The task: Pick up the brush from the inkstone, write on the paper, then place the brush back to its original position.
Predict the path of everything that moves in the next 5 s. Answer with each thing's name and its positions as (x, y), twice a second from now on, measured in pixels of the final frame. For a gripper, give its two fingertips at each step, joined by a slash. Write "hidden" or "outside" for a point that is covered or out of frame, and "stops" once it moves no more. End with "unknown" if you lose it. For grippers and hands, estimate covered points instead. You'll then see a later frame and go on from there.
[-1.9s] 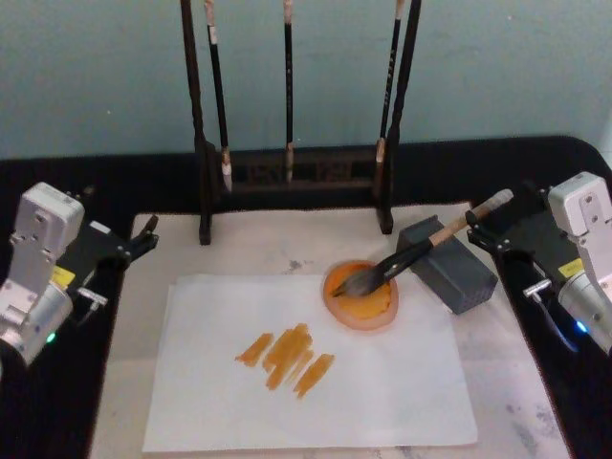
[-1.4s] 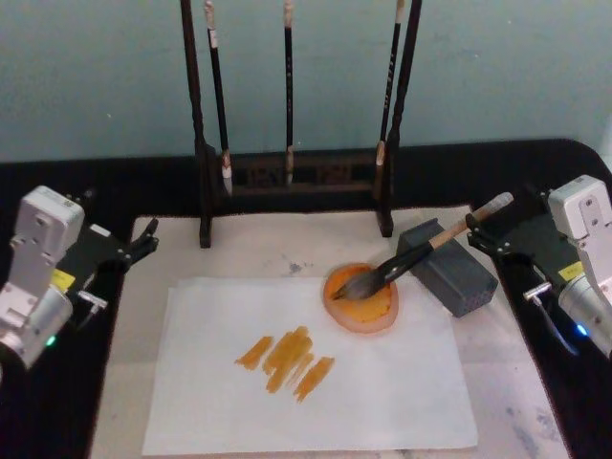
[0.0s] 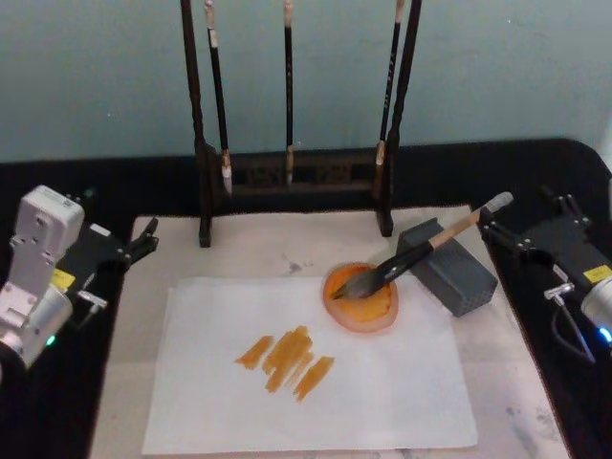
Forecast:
large calligraphy brush: (416, 250) (416, 250) (416, 250) (416, 250) (416, 250) (416, 250) (416, 250) (416, 250) (416, 251) (413, 242) (406, 223)
robot's right gripper: (483, 207)/(541, 184) (508, 207)/(556, 207) (527, 208)/(554, 235) (498, 193)/(515, 224) (472, 186)/(489, 215) (465, 181)/(483, 211) (464, 180)/(482, 210) (467, 185)/(479, 204) (473, 193)/(476, 199) (465, 180)/(469, 184) (455, 142)/(460, 145)

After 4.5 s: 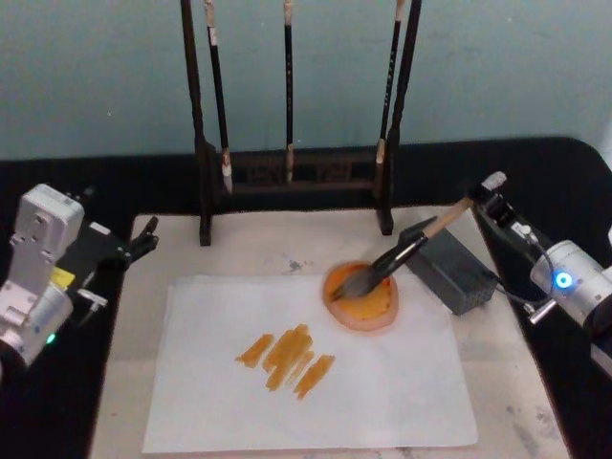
large calligraphy brush: (413, 242) (405, 222) (391, 214) (365, 230) (328, 269) (309, 299) (325, 284) (324, 275) (304, 289) (299, 301) (309, 292)
robot's right gripper: (464, 178)/(468, 182) (454, 140)/(459, 143) (405, 129)/(413, 126) (367, 141)/(375, 134) (318, 186)/(325, 179) (294, 217)/(301, 210) (310, 206)/(318, 199) (310, 199)/(318, 191) (283, 209)/(290, 200) (275, 229)/(282, 220) (292, 216)/(299, 208)

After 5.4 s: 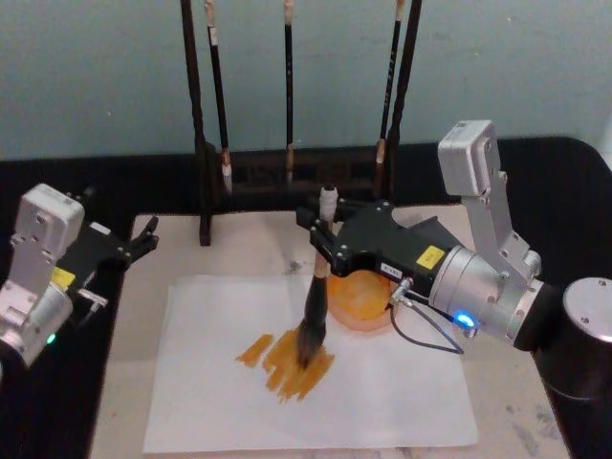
large calligraphy brush: (319, 280) (318, 279) (324, 239) (344, 227) (364, 214) (384, 202) (408, 220) (419, 236) (420, 244) stops
robot's right gripper: (300, 207)/(308, 199) (299, 206)/(307, 198) (312, 164)/(320, 157) (318, 155)/(327, 148) (329, 145)/(337, 138) (412, 112)/(419, 112) (460, 136)/(464, 141) (467, 163)/(471, 168) (470, 176)/(474, 181) (469, 181)/(472, 186) (465, 181)/(468, 186)

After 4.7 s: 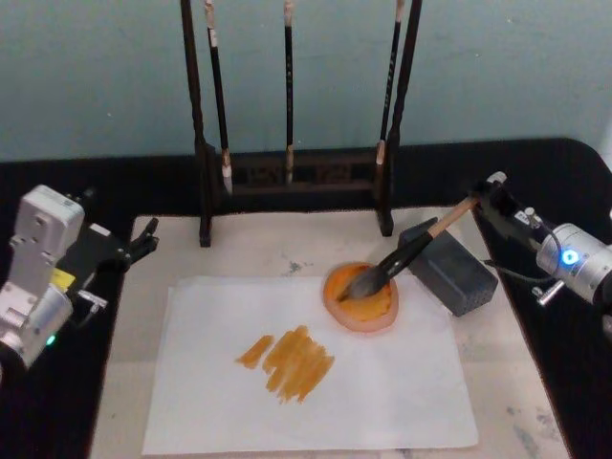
robot's right gripper: (467, 180)/(470, 185) (465, 184)/(468, 190) (465, 185)/(469, 190) (462, 181)/(469, 192) (457, 173)/(473, 200) (455, 170)/(476, 203) (478, 182)/(507, 211) (464, 195)/(518, 194) (426, 218)/(486, 190) (421, 219)/(480, 191) (421, 220)/(480, 191)

